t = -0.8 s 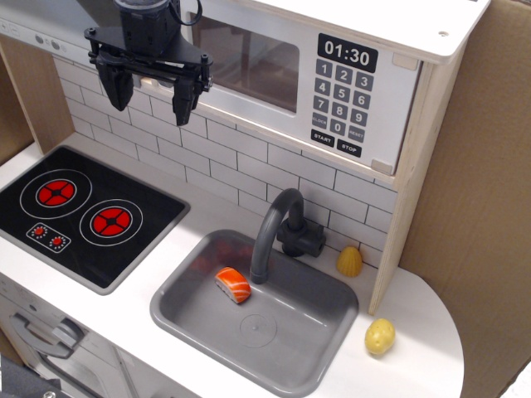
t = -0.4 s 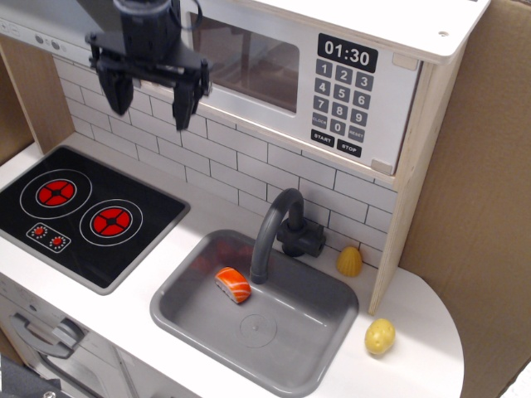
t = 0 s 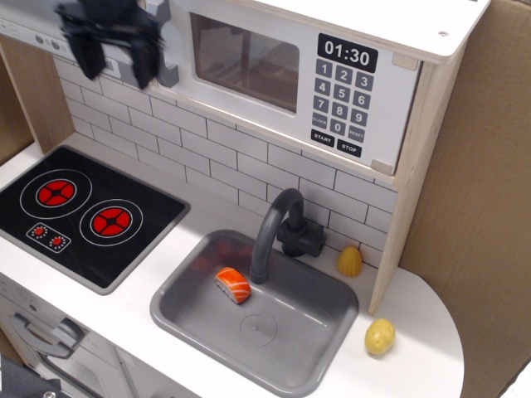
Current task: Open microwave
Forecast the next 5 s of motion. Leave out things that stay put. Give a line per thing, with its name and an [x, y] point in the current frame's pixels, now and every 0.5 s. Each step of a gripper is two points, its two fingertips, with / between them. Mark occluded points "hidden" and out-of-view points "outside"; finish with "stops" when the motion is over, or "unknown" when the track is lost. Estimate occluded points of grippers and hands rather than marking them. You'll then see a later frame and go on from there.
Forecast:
white microwave door: [274, 76] [274, 76] [274, 76] [274, 76] [274, 76] [266, 83] [255, 95] [251, 102] [251, 102] [248, 109] [244, 136]
black gripper: [91, 79]/[144, 89] [109, 74]/[157, 83] [126, 68]/[170, 77] [135, 62]/[169, 70] [138, 60]/[160, 64] [124, 75]/[141, 78] [94, 85]/[124, 90] outside [129, 18]/[187, 24] [126, 56]/[185, 65] [147, 115]/[212, 126]

